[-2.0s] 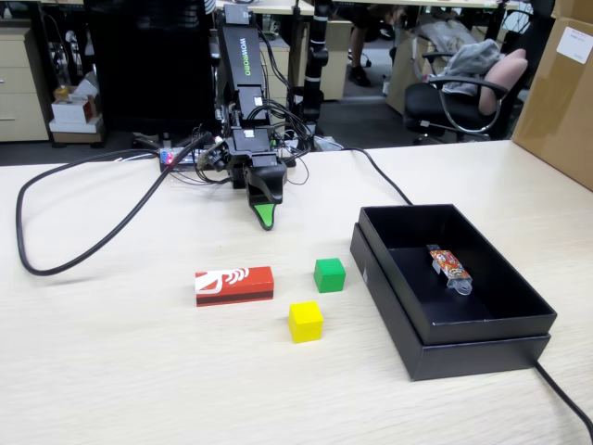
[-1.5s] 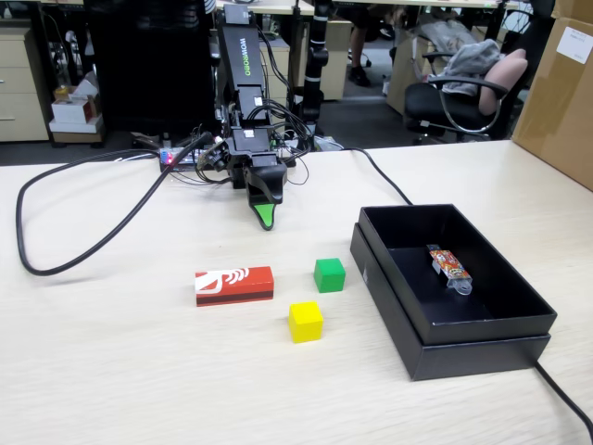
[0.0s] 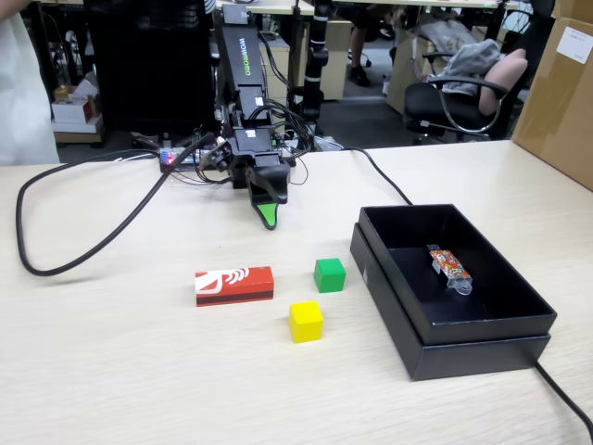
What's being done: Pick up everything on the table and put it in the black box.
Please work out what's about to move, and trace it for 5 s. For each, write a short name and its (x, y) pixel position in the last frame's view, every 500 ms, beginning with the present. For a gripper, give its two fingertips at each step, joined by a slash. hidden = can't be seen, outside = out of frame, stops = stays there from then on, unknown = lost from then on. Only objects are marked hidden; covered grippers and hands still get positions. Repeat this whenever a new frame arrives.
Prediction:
green cube: (330, 275) (330, 275) (330, 275) (330, 275) (330, 275) (327, 273) (393, 118) (395, 176) (397, 235) (397, 259) (397, 259)
black robot gripper: (271, 229)/(283, 202) (273, 204)/(288, 196) (308, 223)/(332, 233) (318, 251)/(345, 271) (318, 273)/(340, 297) (321, 273)/(331, 291) (384, 124)/(405, 121) (383, 170)/(410, 173) (383, 216)/(415, 224) (344, 240)/(370, 251) (280, 249)/(291, 262)

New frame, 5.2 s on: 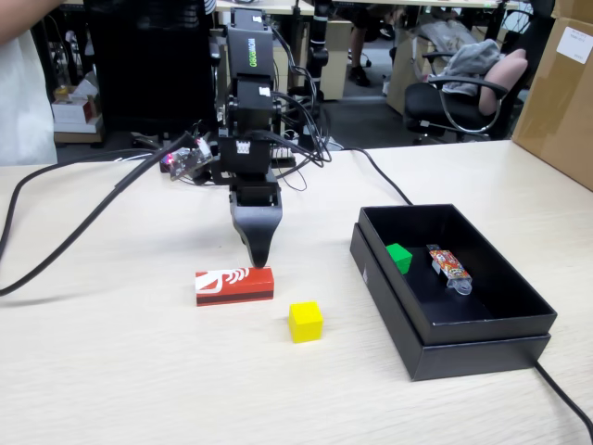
red and white carton: (234, 286) (234, 286) (234, 281) (285, 264) (370, 241) (422, 238) (425, 261) (427, 269) stops
black robot gripper: (254, 252)/(259, 266) (238, 273)/(239, 295) (233, 280)/(232, 300) (281, 266)/(286, 282) (363, 244)/(377, 256) (412, 239)/(433, 250) (385, 238)/(415, 245) (318, 254)/(339, 270) (289, 287)/(304, 314) (295, 311)/(312, 340) (298, 309)/(311, 334)

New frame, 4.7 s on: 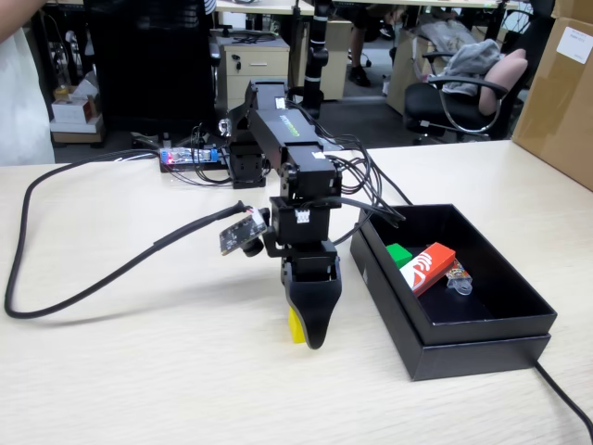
yellow cube: (306, 322) (302, 303) (331, 273) (382, 234) (410, 219) (408, 238) (411, 248) stops
black robot gripper: (298, 319)/(315, 348) (298, 303)/(309, 325) (328, 274)/(340, 292) (377, 237)/(394, 251) (403, 222)/(423, 233) (399, 221)/(429, 228) (350, 217)/(386, 225) (272, 235)/(296, 244) (268, 225)/(291, 220) (274, 231)/(288, 218) (272, 231)/(284, 209)

